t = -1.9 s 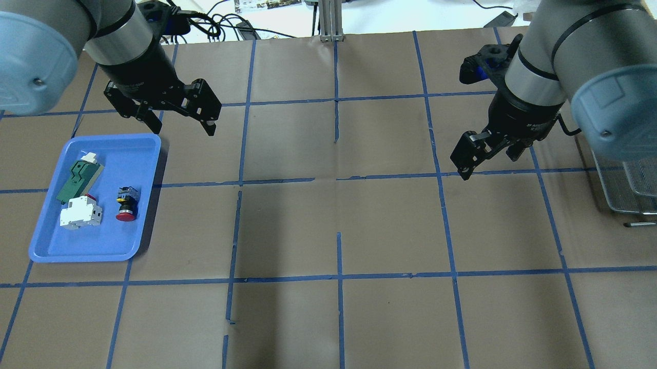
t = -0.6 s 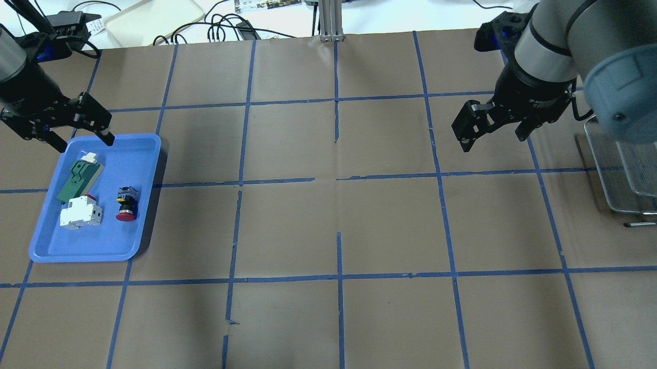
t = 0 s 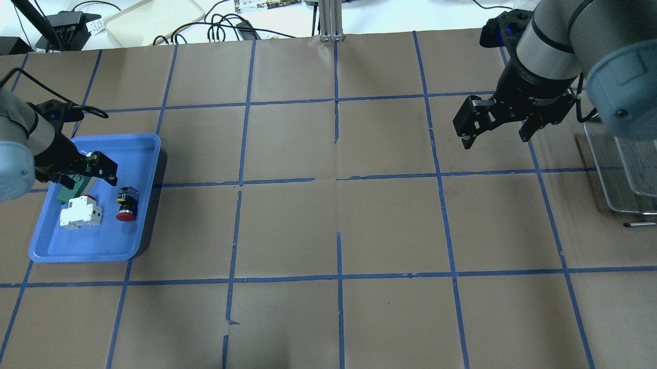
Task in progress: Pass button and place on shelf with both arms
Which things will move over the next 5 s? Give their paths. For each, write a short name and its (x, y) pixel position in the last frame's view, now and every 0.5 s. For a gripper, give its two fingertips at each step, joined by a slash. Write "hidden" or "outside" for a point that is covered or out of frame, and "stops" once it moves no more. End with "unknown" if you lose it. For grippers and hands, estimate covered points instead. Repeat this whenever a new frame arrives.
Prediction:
red push button: (126, 204) (126, 204) (126, 204) (125, 204) (124, 204) (121, 199) (117, 192) (113, 185) (126, 150) (184, 103) (248, 114)
robot's left gripper: (75, 185)/(115, 182) (93, 205)/(131, 200) (98, 208)/(135, 203) (95, 212)/(129, 207) (99, 215)/(129, 211) (103, 215)/(132, 217) (111, 214)/(126, 217) (105, 204)/(120, 206) (109, 162)/(124, 167) (167, 114)/(180, 124) (233, 125)/(244, 138)
robot's right gripper: (468, 145)/(521, 138) (469, 143)/(523, 138) (471, 128)/(525, 123) (473, 123)/(527, 119) (473, 123)/(526, 119) (474, 122)/(527, 118) (473, 122)/(527, 118) (473, 122)/(527, 118) (473, 122)/(526, 118) (476, 118)/(529, 111) (486, 117)/(535, 101)

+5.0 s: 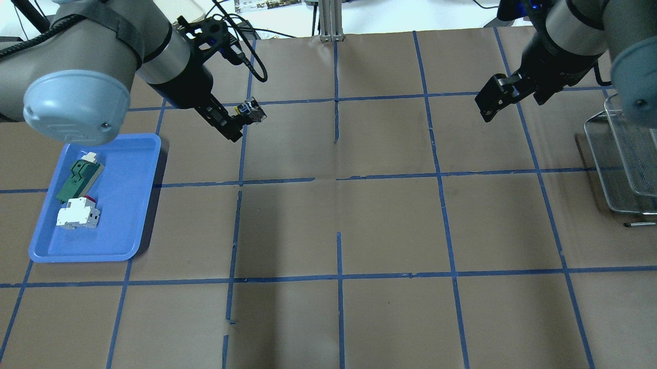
red push button: (245, 114) (283, 117) (320, 121) (341, 130) (338, 141) stops
robot's left gripper: (228, 125)/(240, 137) (291, 130)/(299, 145) (320, 133)/(326, 148) (327, 133)/(331, 149) (325, 149)/(325, 167) (324, 146)/(325, 164) (330, 144)/(331, 163) stops
robot's right gripper: (486, 117)/(535, 101) (464, 121)/(503, 101) (443, 131)/(471, 103) (435, 147)/(448, 108) (405, 148)/(412, 102) (385, 155)/(391, 108) (373, 163)/(378, 117) (356, 165)/(361, 119) (349, 166)/(355, 122) (343, 169)/(349, 129) (339, 153)/(341, 137)

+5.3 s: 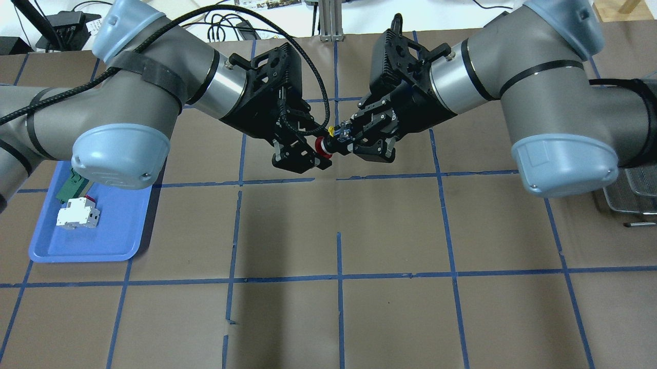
red push button: (338, 140) (346, 140) (396, 128) (489, 114) (580, 106) hidden hidden hidden hidden hidden hidden
robot's left gripper: (327, 139)/(329, 163) (299, 123)/(304, 165) (254, 113)/(269, 152) (216, 124)/(252, 150) (200, 125)/(247, 135) (195, 129)/(246, 128) (197, 128)/(248, 129) (198, 129)/(247, 133) (184, 127)/(235, 129) (165, 129)/(216, 125) (163, 135)/(212, 131)
robot's right gripper: (340, 152)/(342, 136) (343, 151)/(345, 135) (392, 140)/(394, 124) (488, 126)/(493, 112) (588, 113)/(591, 98) outside outside outside outside outside (534, 83)/(559, 48)

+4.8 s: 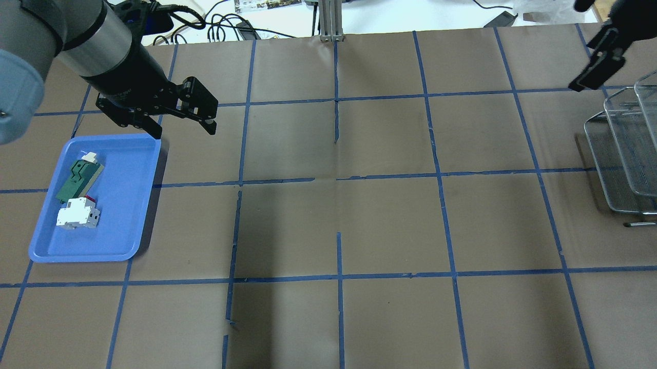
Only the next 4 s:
robot's left gripper: (163, 134)/(213, 130) (163, 136)/(212, 131) (161, 136)/(211, 132) (153, 133)/(203, 127) (145, 126)/(197, 118) stops
robot's right gripper: (577, 86)/(594, 47) (478, 78)/(516, 52) (463, 69)/(518, 60) (466, 88)/(523, 86) (470, 89)/(526, 88) (480, 101)/(538, 97) (480, 92)/(540, 88) stops

